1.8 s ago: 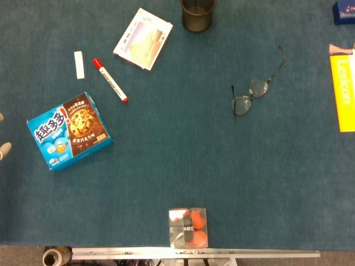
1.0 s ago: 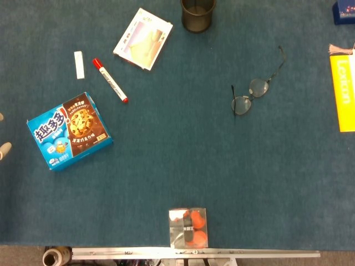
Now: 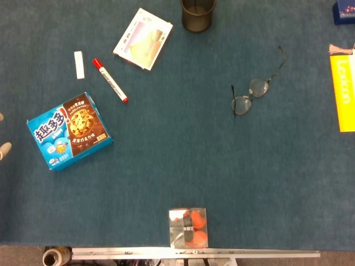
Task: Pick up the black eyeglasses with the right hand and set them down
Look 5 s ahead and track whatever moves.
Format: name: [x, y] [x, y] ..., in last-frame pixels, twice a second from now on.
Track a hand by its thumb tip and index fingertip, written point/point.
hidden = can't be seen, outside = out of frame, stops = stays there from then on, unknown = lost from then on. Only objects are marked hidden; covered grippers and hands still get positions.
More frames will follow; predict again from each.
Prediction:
right robot hand: outside outside [344, 55]/[349, 8] [331, 50]/[335, 3] [325, 46]/[328, 0] [319, 44]/[319, 0] [315, 43]/[310, 0] [311, 40]/[305, 0] [306, 39]/[299, 0] [299, 38]/[291, 0] [289, 38]/[280, 0]

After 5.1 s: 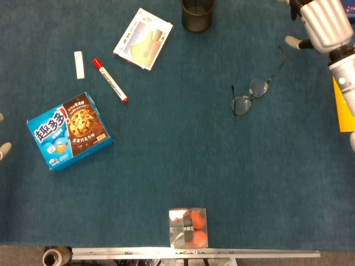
left robot hand: [9, 145]/[2, 117] [9, 145]/[2, 117] [9, 145]/[2, 117] [9, 145]/[2, 117] [9, 145]/[2, 117] [9, 145]/[2, 120] [9, 145]/[2, 122] [9, 145]/[1, 126] stops
right robot hand: [287, 38]/[278, 0] [279, 41]/[268, 1] [272, 45]/[260, 6] [263, 54]/[250, 14] [254, 61]/[240, 23] [248, 69]/[232, 34] [246, 76]/[227, 42] [243, 81]/[224, 48] [241, 86]/[221, 54] [239, 90]/[219, 59] [243, 86]/[223, 55]

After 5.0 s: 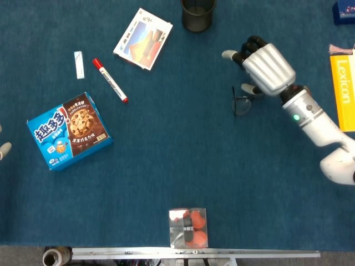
right robot hand: [243, 86]/[223, 54] [250, 84]/[231, 52] [245, 88]/[226, 61] [243, 89]/[224, 67] [242, 92]/[224, 71] [243, 96]/[224, 76] [244, 100]/[224, 81] [245, 103]/[225, 84] [246, 105]/[226, 87] [250, 92]/[232, 71] [252, 72]/[234, 47]

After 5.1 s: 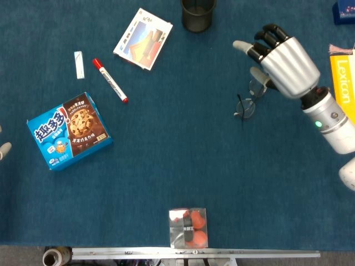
right robot hand: [252, 69]/[234, 44] [237, 82]/[215, 52] [226, 94]/[201, 65] [228, 99]/[202, 72] [237, 97]/[211, 70] [245, 93]/[221, 66] [252, 90]/[229, 62] [252, 86]/[229, 59] [254, 87]/[231, 60] [251, 86]/[230, 58] [252, 82]/[232, 60]

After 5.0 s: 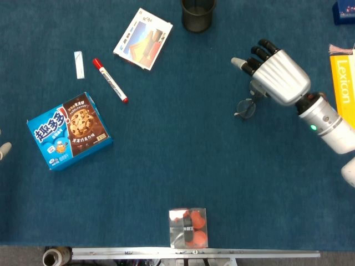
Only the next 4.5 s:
black eyeglasses: [252, 99] [252, 99] [252, 99] [252, 101] [253, 104] [254, 107] stops
right robot hand: [252, 82]/[232, 60] [250, 85]/[229, 62] [252, 88]/[231, 64] [253, 92]/[233, 68] [255, 96]/[234, 75] [256, 100]/[236, 80] [259, 101]/[239, 83] [269, 90]/[249, 68] [322, 85]/[309, 51] outside

